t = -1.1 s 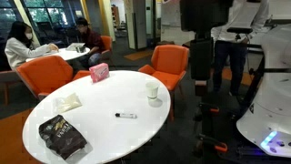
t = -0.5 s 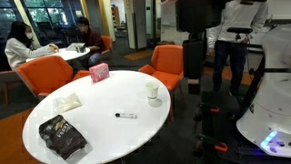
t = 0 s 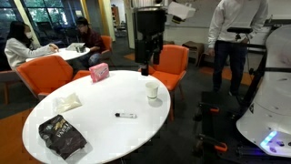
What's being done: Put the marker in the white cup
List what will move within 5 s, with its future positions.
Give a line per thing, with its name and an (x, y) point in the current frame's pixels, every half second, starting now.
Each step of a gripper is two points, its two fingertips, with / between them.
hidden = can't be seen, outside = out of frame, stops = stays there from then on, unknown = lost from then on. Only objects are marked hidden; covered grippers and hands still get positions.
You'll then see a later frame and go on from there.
white marker with black cap: (126, 116) (126, 116) (126, 116) (126, 116) (126, 116) (126, 116) (126, 116) (125, 116) (123, 108) (124, 89) (128, 85)
gripper: (155, 65)/(145, 75) (139, 78)/(132, 88) (135, 86)/(129, 96) (133, 86)/(127, 97) (127, 95)/(122, 105) (120, 105)/(117, 114) (118, 112)/(115, 120) (115, 115)/(115, 118) (112, 109)/(111, 111) (114, 86)/(114, 88) (118, 82)/(117, 83)

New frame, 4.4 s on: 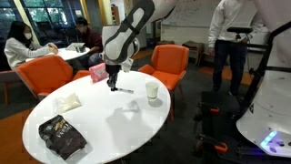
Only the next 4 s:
white marker with black cap: (123, 90) (127, 86) (130, 81) (135, 79) (141, 78) (143, 80) (147, 85) (153, 90) (152, 91)
gripper: (113, 89)/(113, 91) (117, 82)/(116, 83) (122, 78)/(121, 79) (128, 74)/(128, 75) (133, 73)/(133, 75) (134, 76)/(134, 77) (137, 81)/(138, 82) (141, 79)/(140, 84) (154, 78)/(151, 85)

